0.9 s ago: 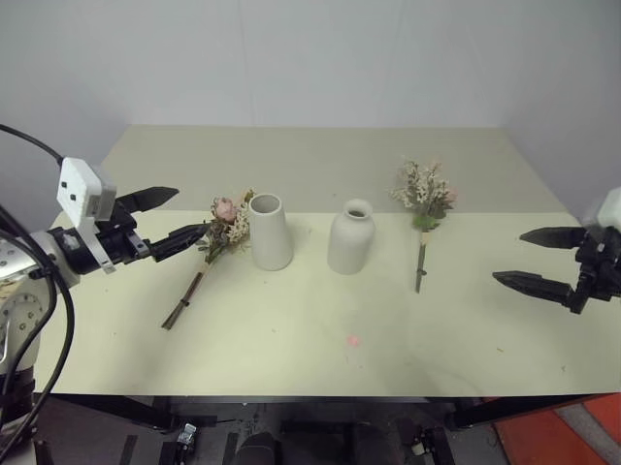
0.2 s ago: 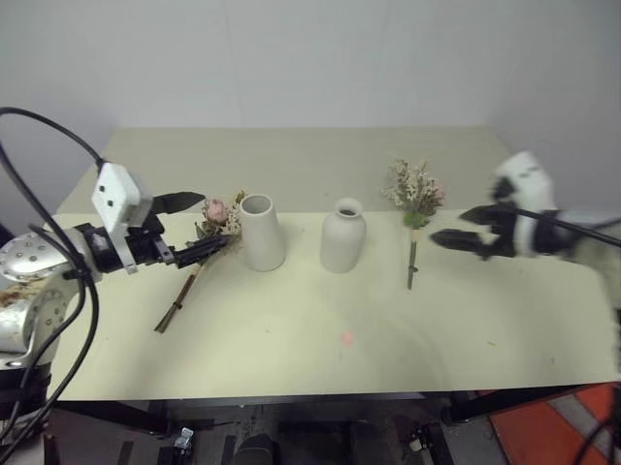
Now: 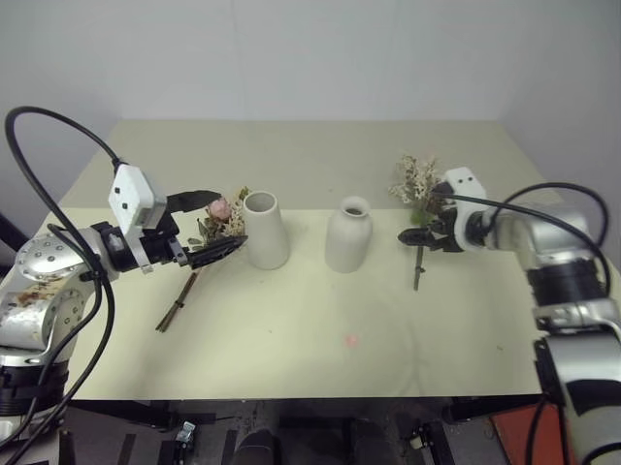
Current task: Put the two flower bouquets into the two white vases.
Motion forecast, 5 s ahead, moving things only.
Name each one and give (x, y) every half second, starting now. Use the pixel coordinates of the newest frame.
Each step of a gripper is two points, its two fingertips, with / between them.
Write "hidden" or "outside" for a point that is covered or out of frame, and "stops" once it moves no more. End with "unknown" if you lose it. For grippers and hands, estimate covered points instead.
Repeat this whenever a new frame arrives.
pink rose bouquet with green stems: (419, 205) (415, 201) (412, 192) (464, 46) (407, 60) (369, 80) (412, 108) (416, 131) (408, 141) (411, 143) (416, 142)
pink rose bouquet with brown stems: (210, 243) (206, 243) (201, 245) (201, 245) (198, 246) (197, 246) (197, 246) (206, 243) (210, 244) (204, 203) (196, 151)
left gripper: (222, 196)/(248, 236) (227, 210)/(253, 253) (228, 209)/(254, 252) (228, 203)/(253, 247) (227, 208)/(253, 251) (222, 208)/(248, 249) (207, 225)/(235, 262) (192, 237)/(224, 267) (194, 253)/(206, 260) (195, 227)/(201, 229) (197, 189)/(201, 193)
right gripper: (420, 219)/(398, 237) (412, 229)/(404, 235) (417, 209)/(412, 213) (440, 65)/(433, 63) (385, 99)/(379, 98) (352, 135)/(345, 134) (373, 169)/(347, 174) (370, 196)/(348, 217) (391, 222)/(376, 251) (399, 228)/(383, 256) (404, 228)/(385, 255)

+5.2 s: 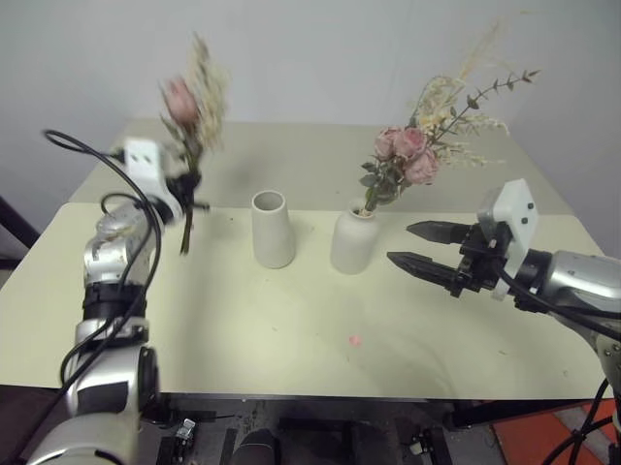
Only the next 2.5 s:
pink rose bouquet with brown stems: (193, 131) (197, 65) (219, 54) (228, 60) (249, 89) (280, 133)
left gripper: (198, 174)/(201, 178) (216, 104)/(221, 106) (240, 85)/(246, 85) (249, 95)/(255, 95) (252, 122)/(262, 128) (249, 161)/(268, 175)
right gripper: (406, 228)/(386, 254) (408, 230)/(386, 254) (411, 232)/(386, 255) (414, 232)/(389, 255) stops

